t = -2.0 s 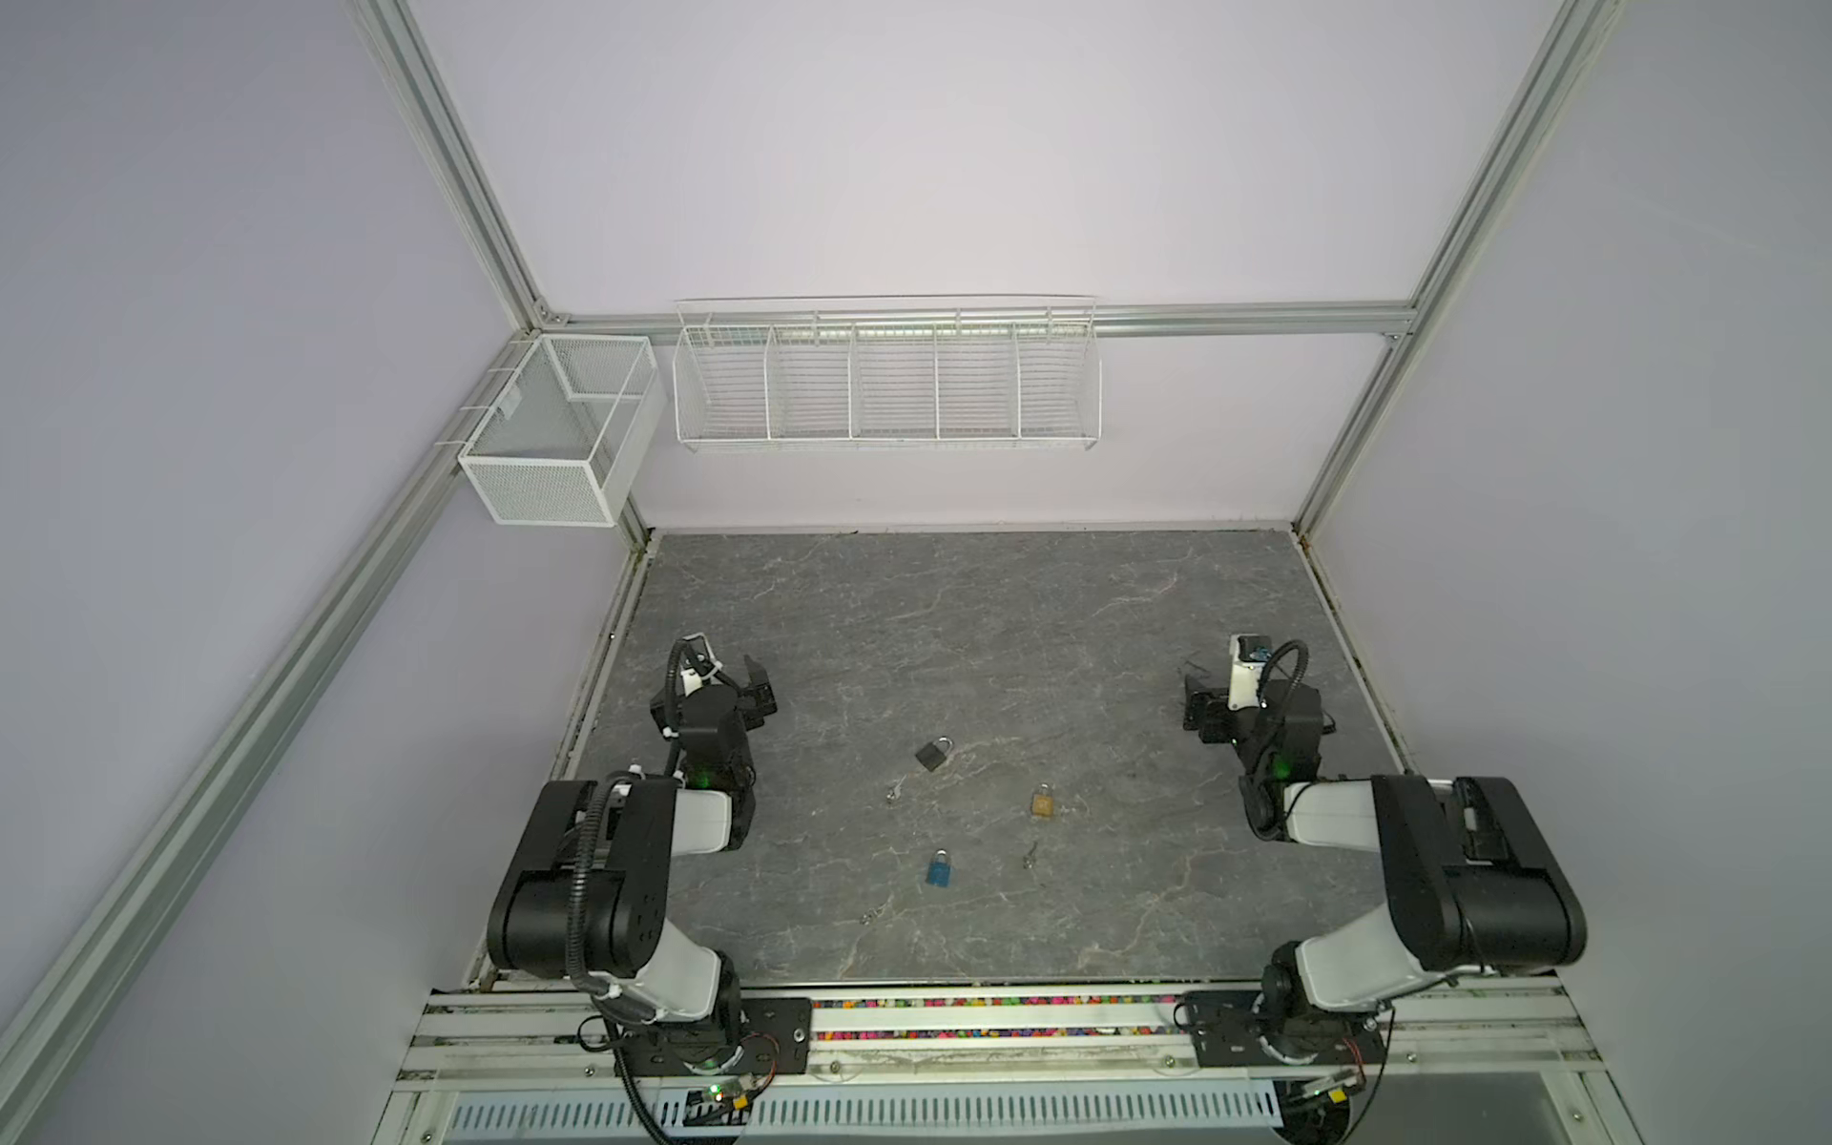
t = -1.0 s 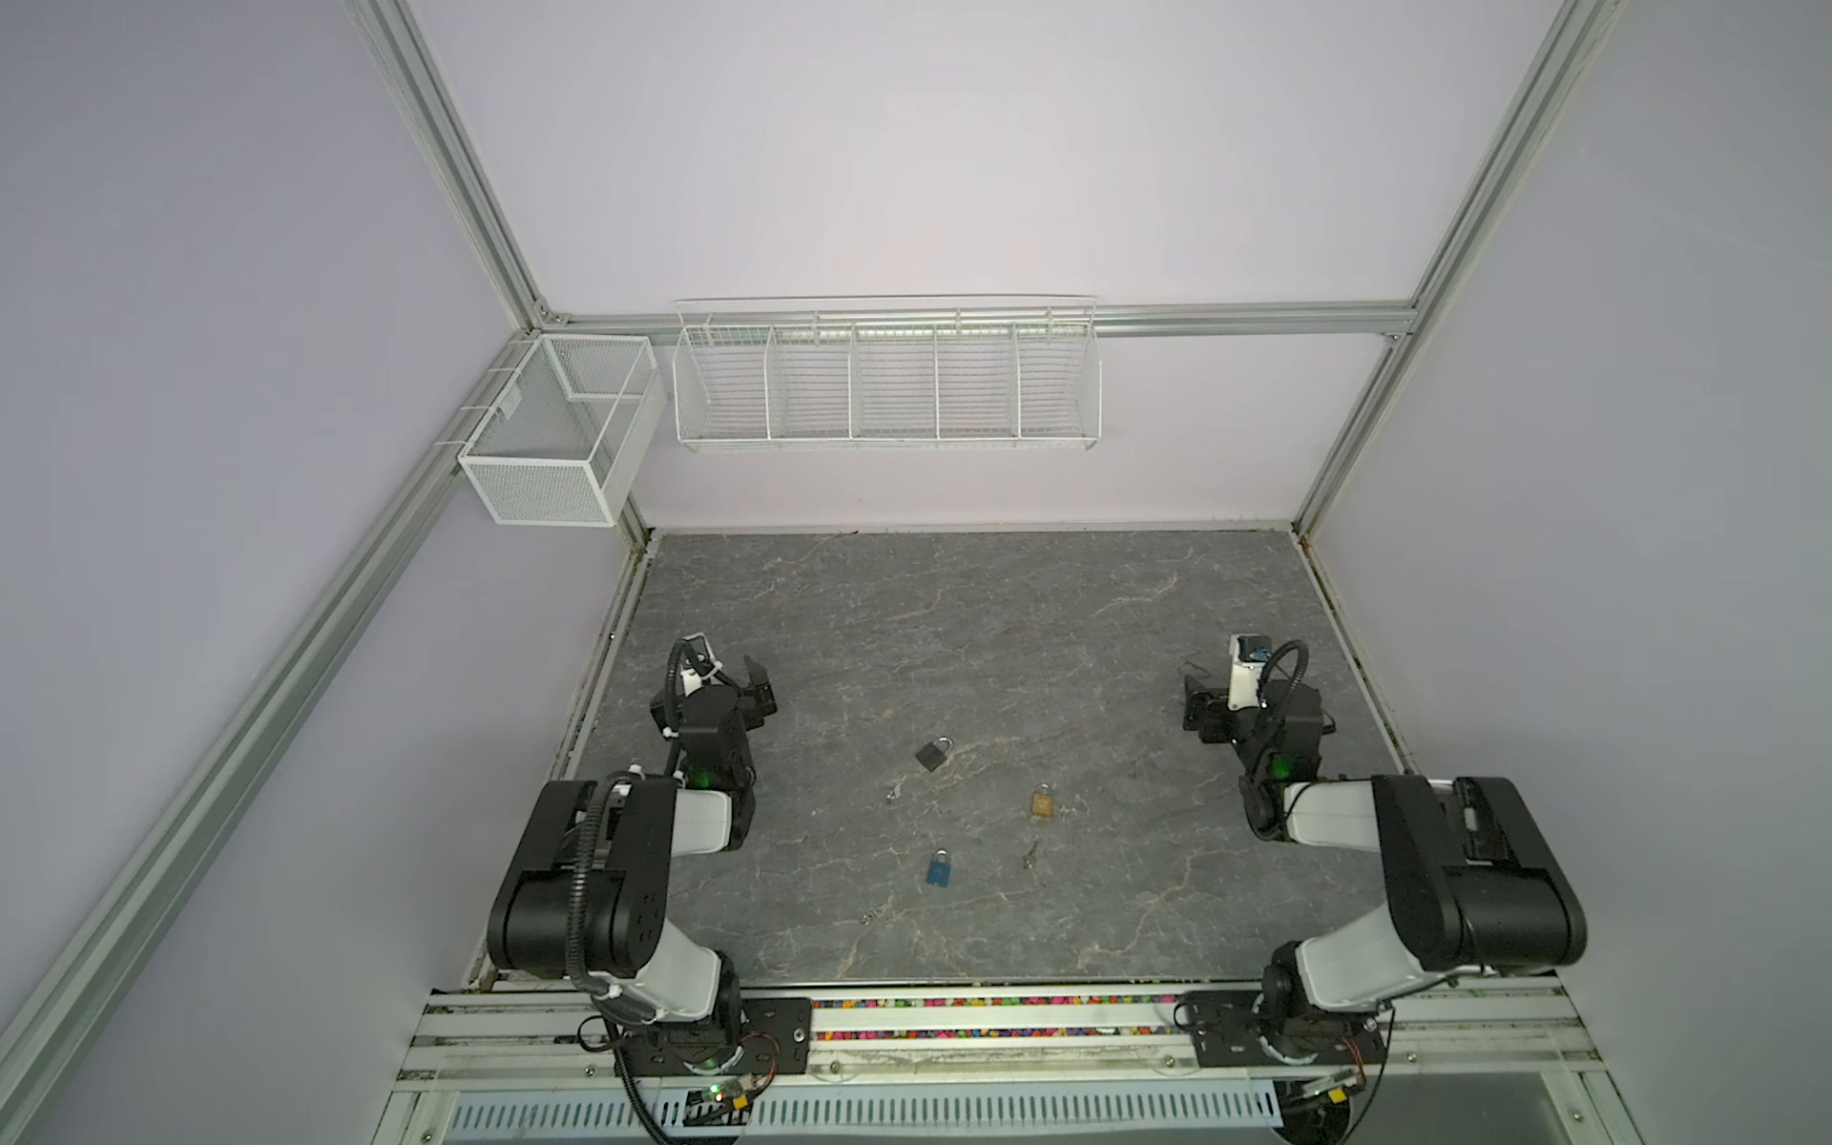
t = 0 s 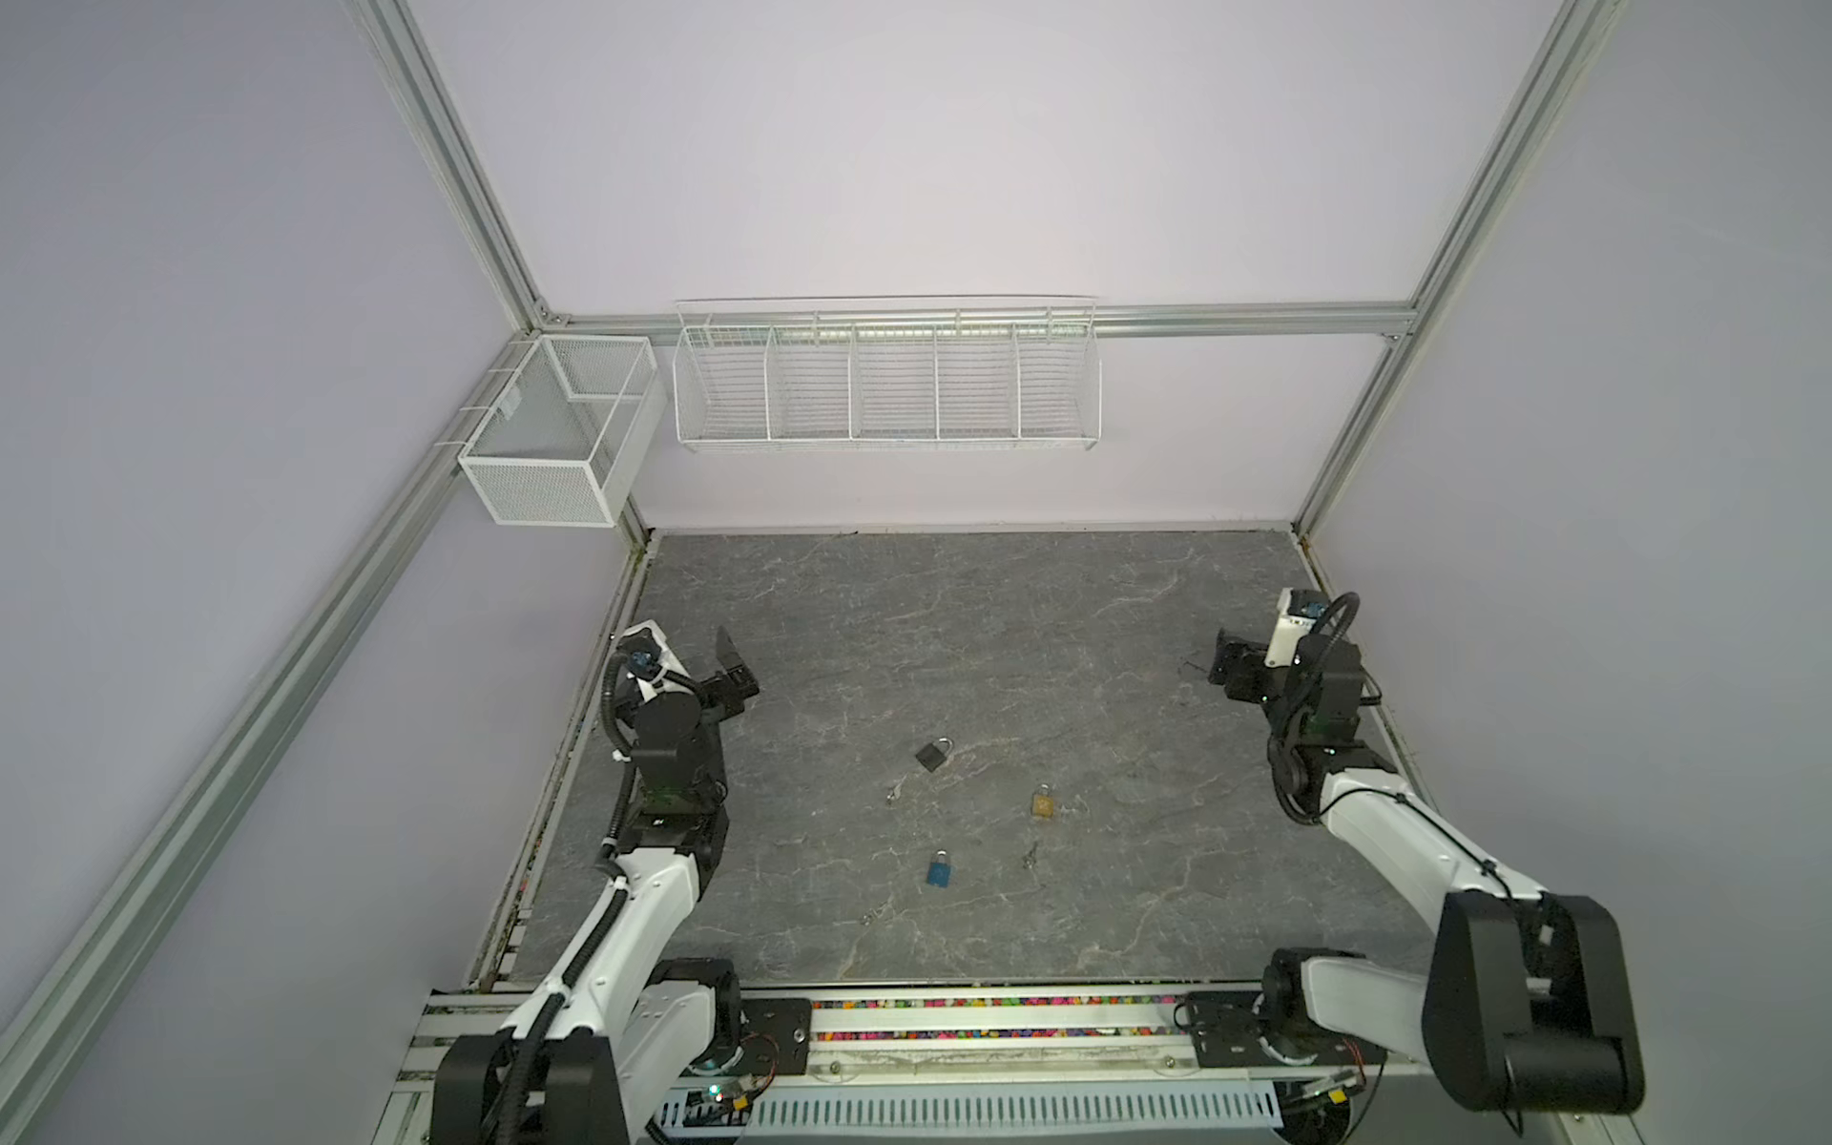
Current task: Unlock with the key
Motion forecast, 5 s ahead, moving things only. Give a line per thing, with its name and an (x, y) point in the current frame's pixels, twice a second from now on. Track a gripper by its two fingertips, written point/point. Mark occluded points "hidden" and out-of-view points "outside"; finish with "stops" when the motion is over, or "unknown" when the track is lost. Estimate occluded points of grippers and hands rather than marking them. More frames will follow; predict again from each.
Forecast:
robot's left gripper: (645, 664)/(722, 634) (677, 692)/(737, 650) (793, 732)/(852, 704) (877, 778)/(941, 763) (882, 789)/(944, 769) (870, 798)/(935, 778) (869, 799)/(935, 779) (871, 797)/(936, 776) (872, 796)/(937, 774) (879, 797)/(940, 771) (927, 783)/(977, 753)
robot's right gripper: (1220, 633)/(1284, 644) (1215, 661)/(1268, 694) (1098, 732)/(1156, 749) (1044, 805)/(1112, 816) (1025, 852)/(1067, 861) (1014, 853)/(1039, 861) (1017, 857)/(1036, 863) (1019, 859)/(1030, 863) (1028, 857)/(1031, 858) (1037, 838)/(1041, 838) (1047, 791)/(1050, 790)

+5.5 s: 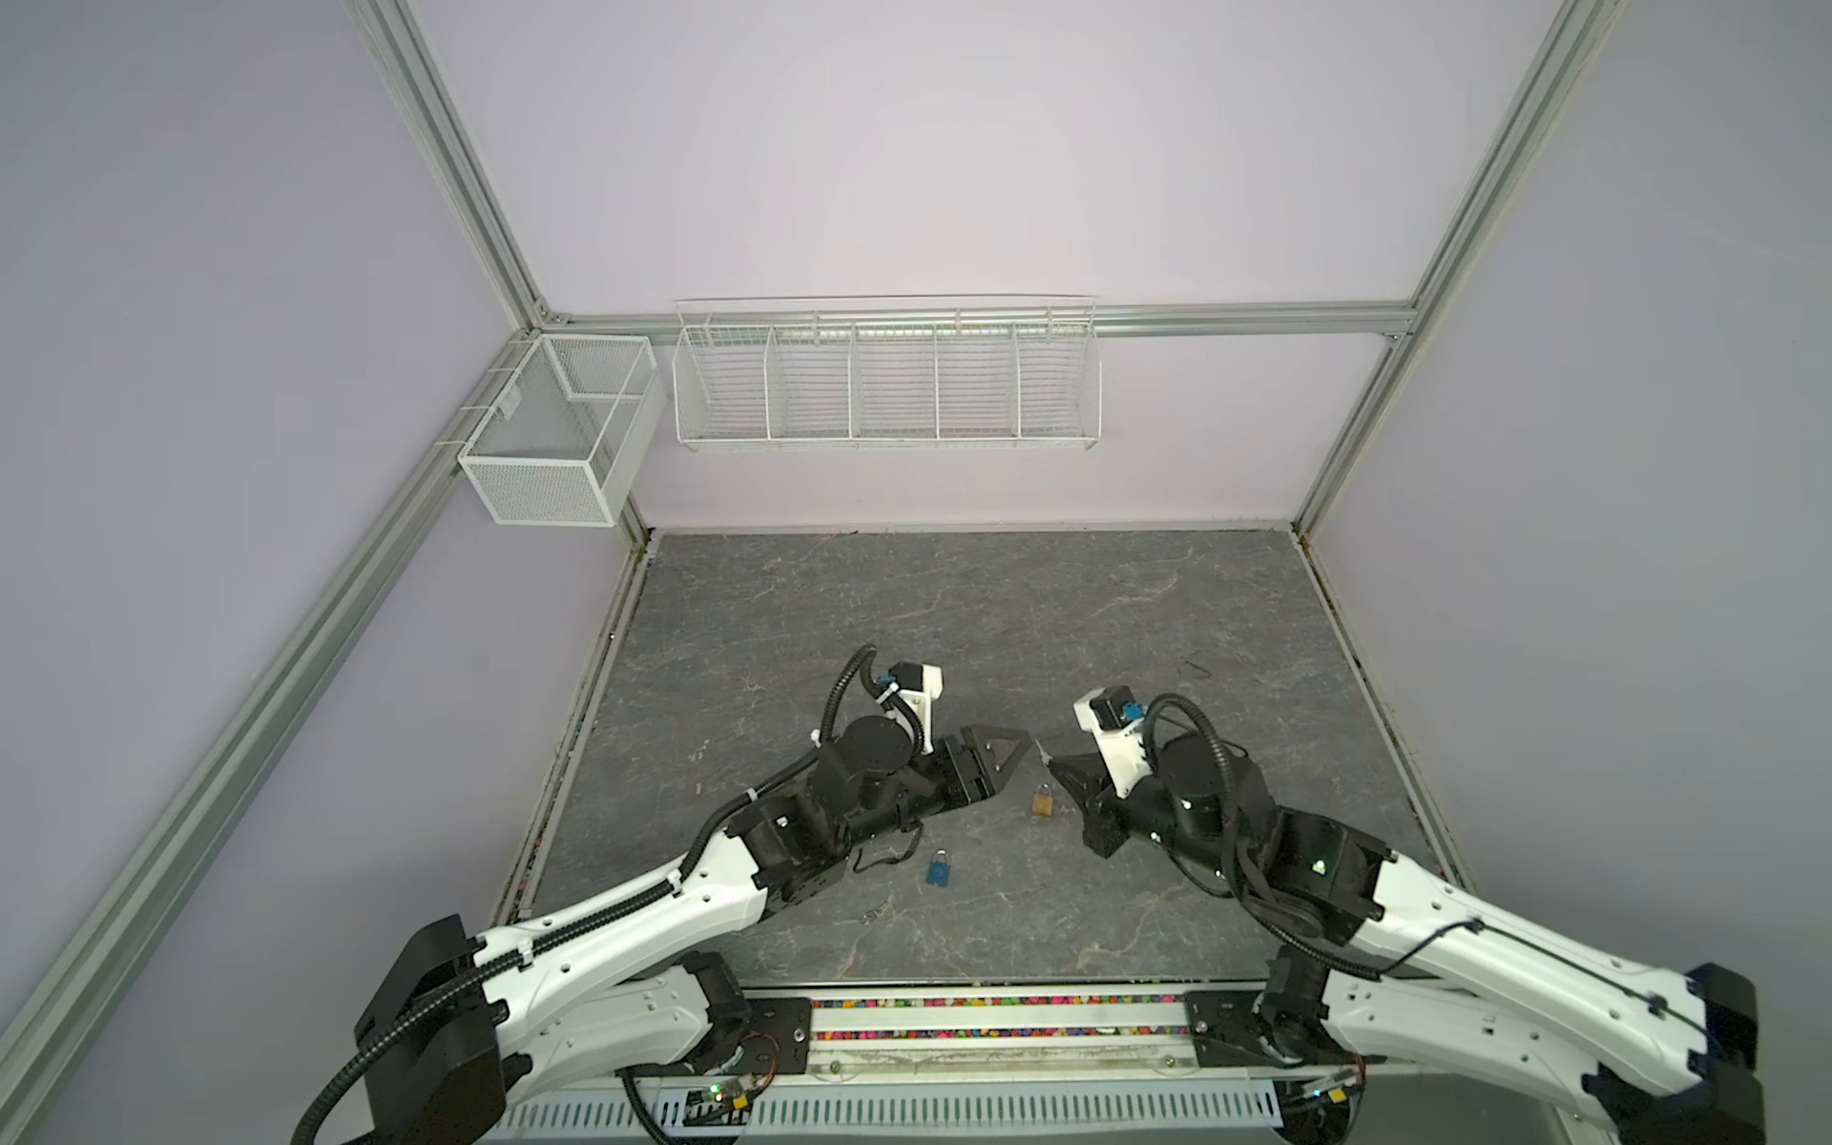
small metal key: (1042, 753) (1032, 753) (1025, 753) (1025, 747) (1022, 716) (1050, 687) (1053, 681) (1059, 678) (1059, 676) (1062, 676) (1093, 684)
robot's left gripper: (992, 752)/(1026, 740) (1023, 735)/(1042, 727) (1028, 729)/(1035, 726) (1028, 724)/(1031, 723) (1023, 681)/(1025, 681) (1055, 644)/(1058, 645) (1062, 643)/(1064, 644) (1069, 645)/(1071, 646) (1069, 644)/(1071, 645) (1069, 643)/(1070, 645) (1011, 650)/(1044, 657)
robot's right gripper: (1050, 766)/(1053, 763) (1035, 768)/(1038, 765) (1032, 764)/(1034, 761) (1027, 762)/(1035, 753) (1051, 731)/(1076, 707) (1049, 710)/(1053, 700) (1053, 694)/(1053, 685) (1051, 689)/(1051, 685) (1052, 684)/(1052, 680) (1052, 685)/(1052, 684) (1084, 698)/(1085, 697)

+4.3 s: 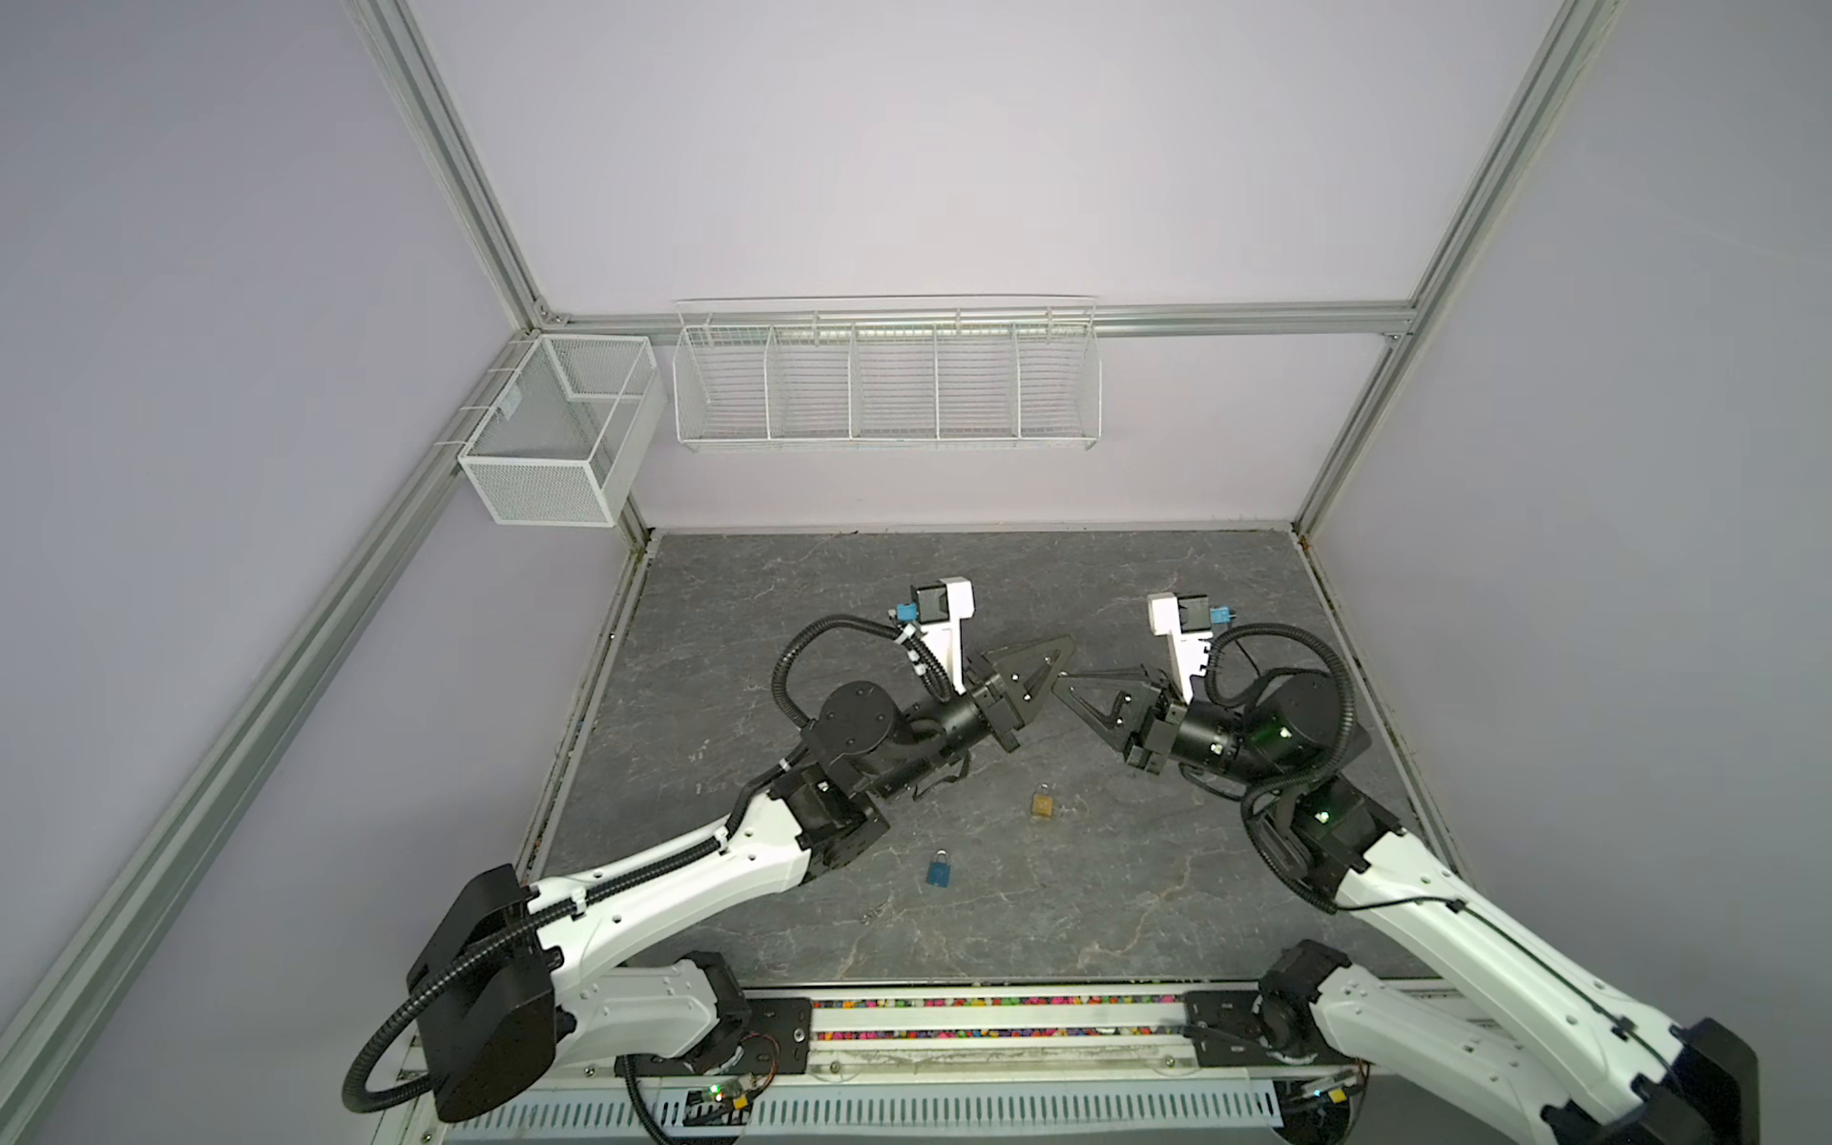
small metal key: (1056, 676) (1071, 676) (1128, 696) (1139, 703) (1150, 711) (1154, 714) (1153, 715) (1157, 721) (1162, 727) (1088, 760) (1022, 751)
robot's left gripper: (1069, 643)/(1071, 645) (1040, 641)/(1066, 652) (1007, 690)/(1050, 691) (1039, 768)/(1084, 773) (1024, 795)/(1061, 800) (1029, 801)/(1059, 807) (1032, 801)/(1056, 805) (1036, 801)/(1053, 804) (1013, 769)/(1030, 768) (969, 729)/(985, 722) (949, 717)/(961, 705)
robot's right gripper: (1052, 684)/(1052, 683) (1068, 692)/(1069, 691) (1128, 707)/(1130, 708) (1155, 731)/(1157, 731) (1156, 729)/(1160, 730) (1154, 728)/(1157, 728) (1152, 727)/(1155, 727) (1149, 727)/(1152, 727) (1164, 741)/(1167, 740) (1088, 779)/(1092, 777) (1014, 769)/(1017, 767)

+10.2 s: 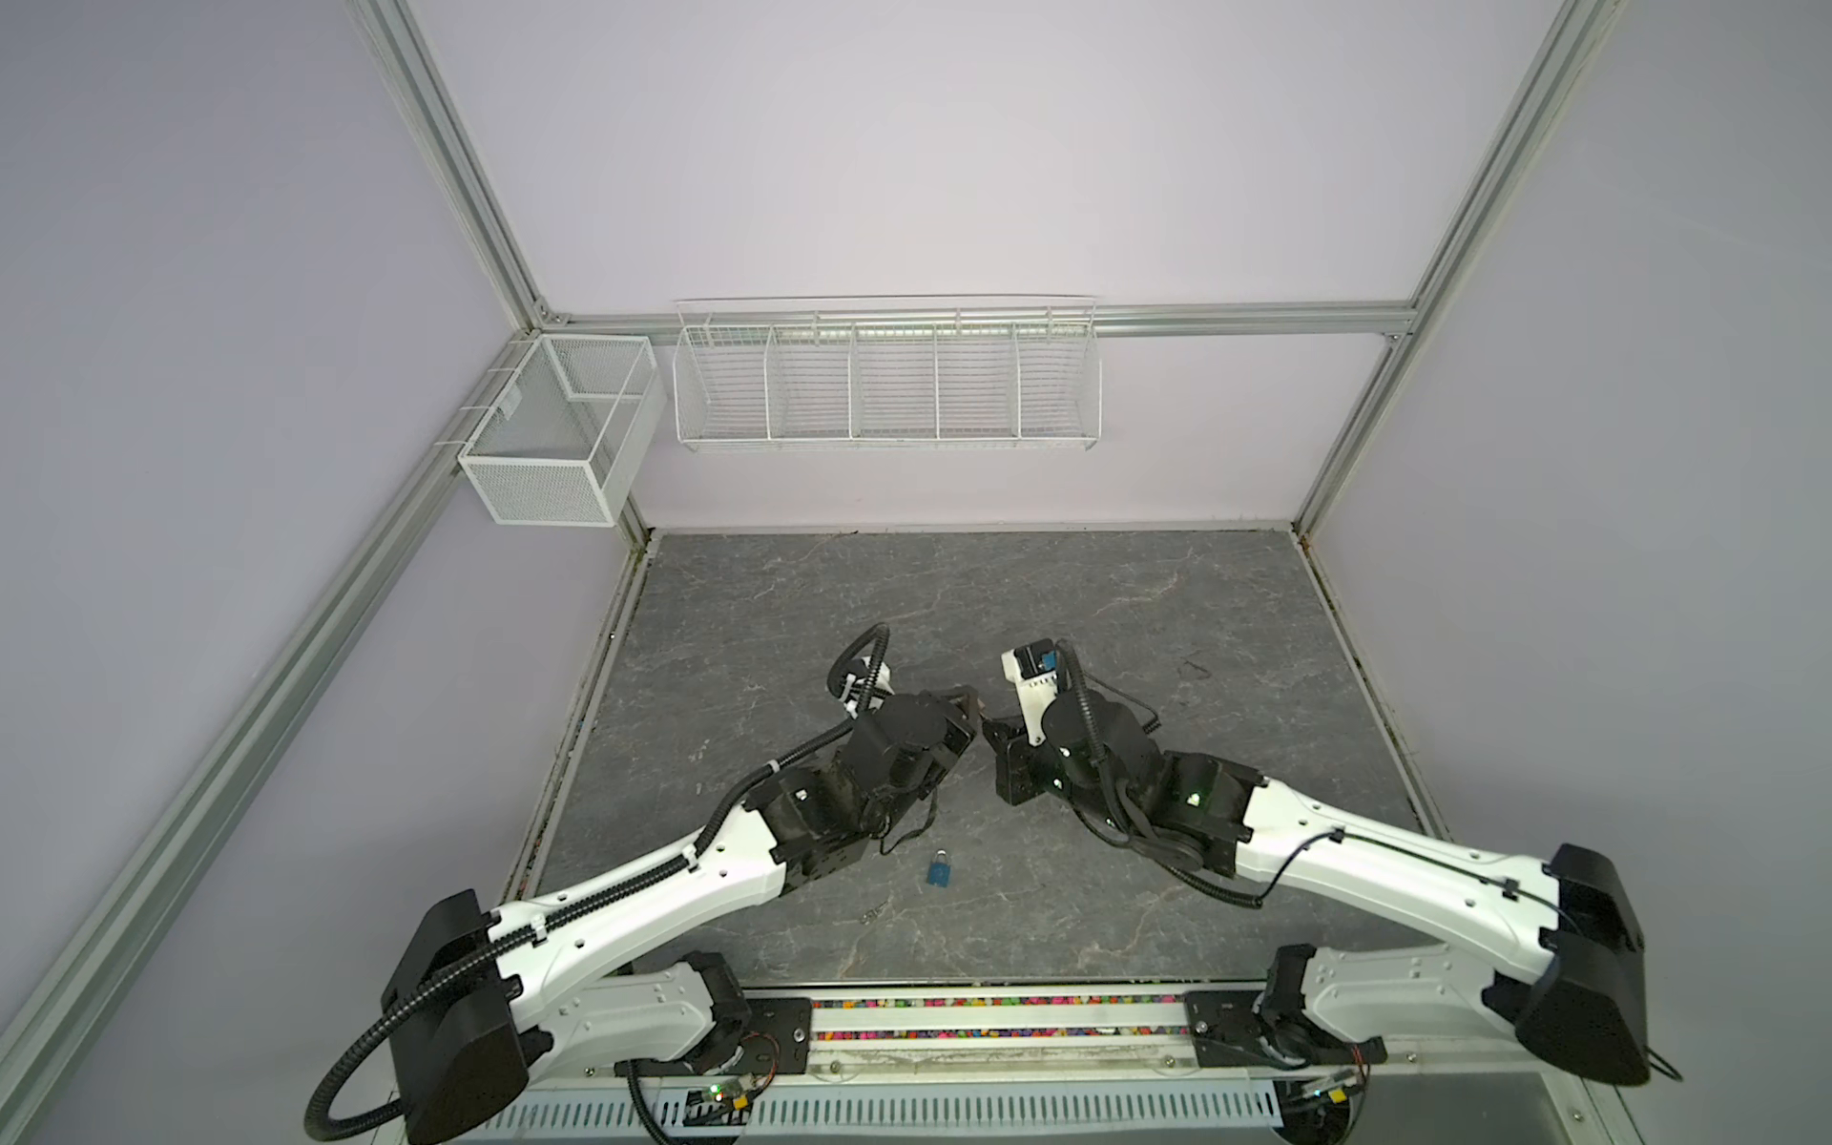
brass padlock: (970, 707) (967, 707) (964, 699) (962, 692) (965, 689) (967, 687) (970, 691) (1012, 754) (1036, 768) stops
robot's left gripper: (964, 708)/(972, 696) (964, 714)/(973, 702) (961, 707)/(970, 695) (966, 690)/(973, 679) (969, 690)/(977, 680) (966, 683)/(975, 674) (961, 690)/(975, 685) (1006, 756)/(1021, 761) (1030, 756)/(1047, 765) stops
robot's right gripper: (984, 727)/(987, 726) (978, 730)/(982, 729) (973, 725)/(976, 724) (977, 710)/(979, 709) (987, 712)/(989, 710) (996, 718)/(1016, 708) (1049, 737)/(1108, 711) (1048, 745)/(1118, 719) (1039, 734)/(1112, 714) stops

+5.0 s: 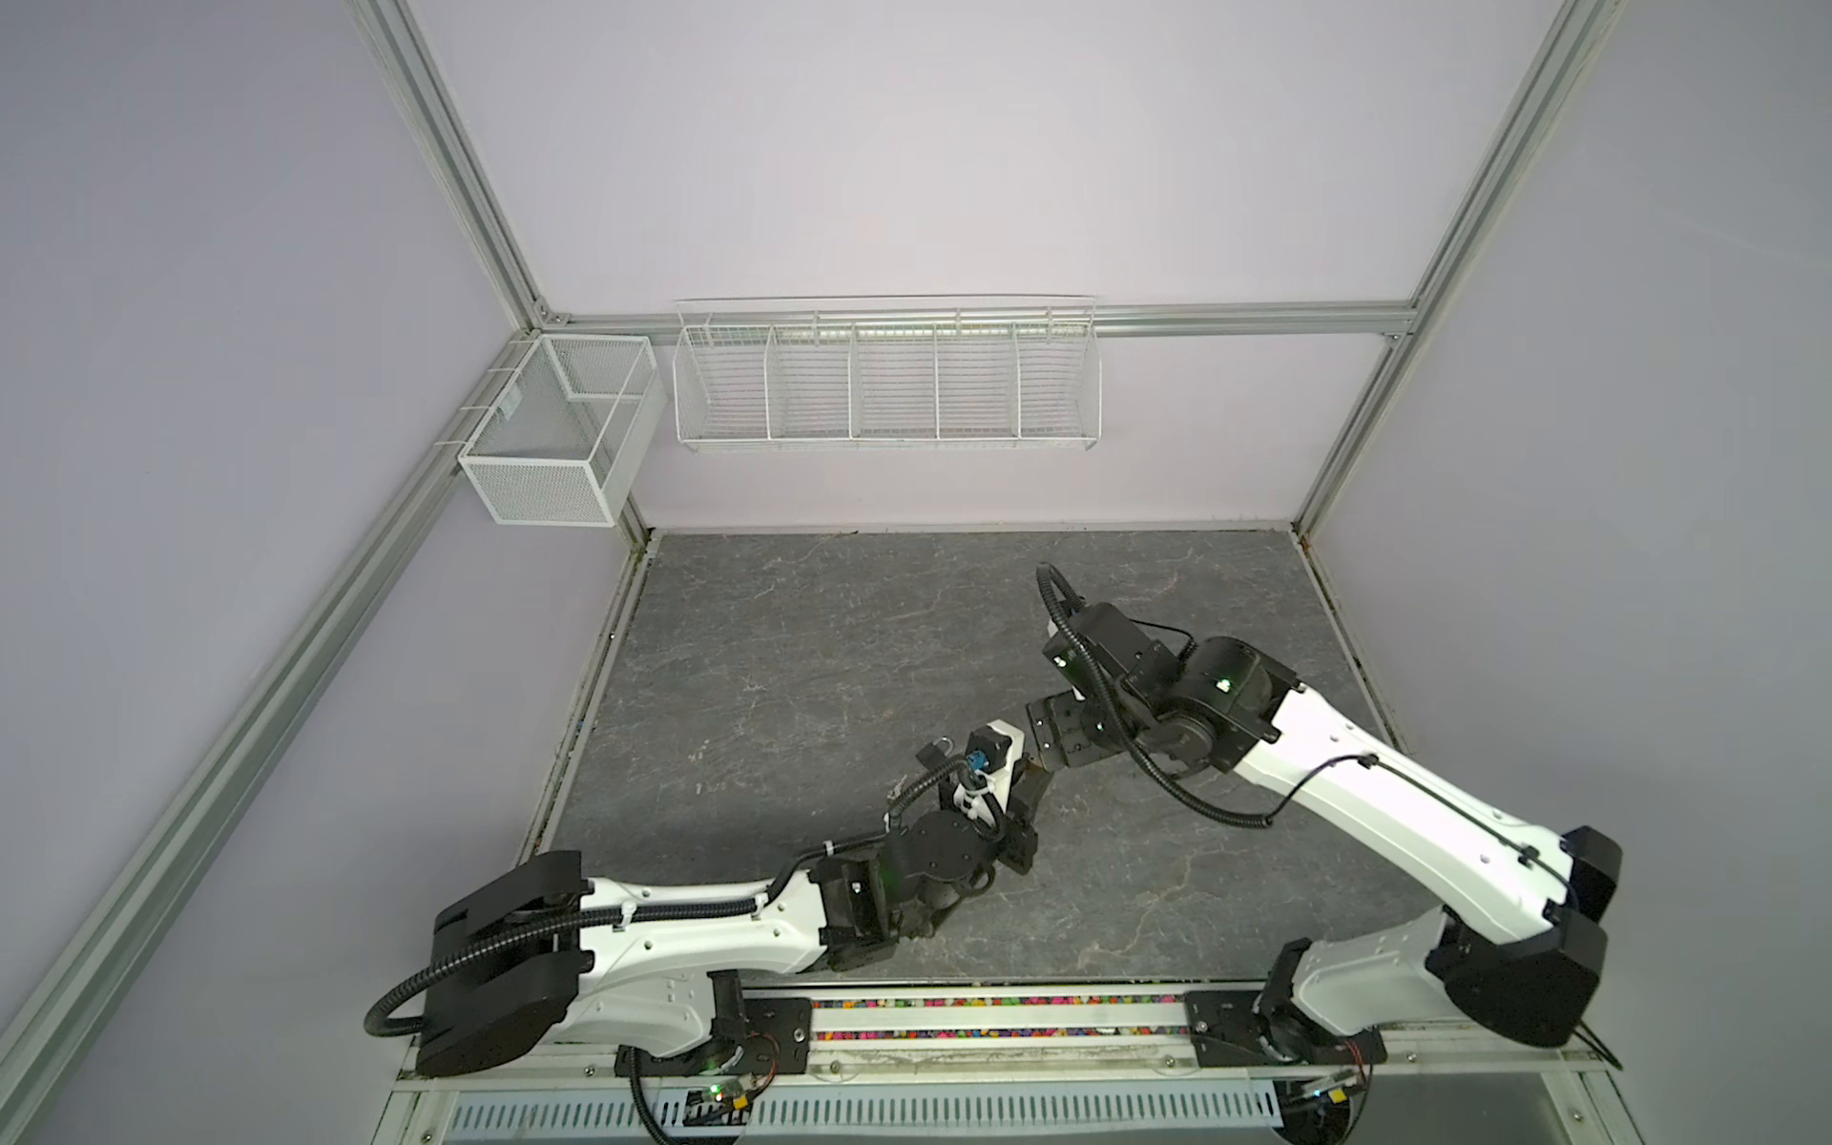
robot's left gripper: (1032, 759)/(1048, 769) (1033, 757)/(1049, 767) (1036, 759)/(1052, 770) (1034, 758)/(1050, 769) (1033, 755)/(1049, 765) (1035, 753)/(1052, 761) (1058, 738)/(1074, 740) (1043, 737)/(1058, 736) stops
robot's right gripper: (1036, 729)/(1109, 706) (1047, 727)/(1117, 698) (1041, 731)/(1108, 698) (1053, 728)/(1120, 696) (1063, 749)/(1128, 717) (1115, 730)/(1186, 710) (1159, 739)/(1226, 753) stops

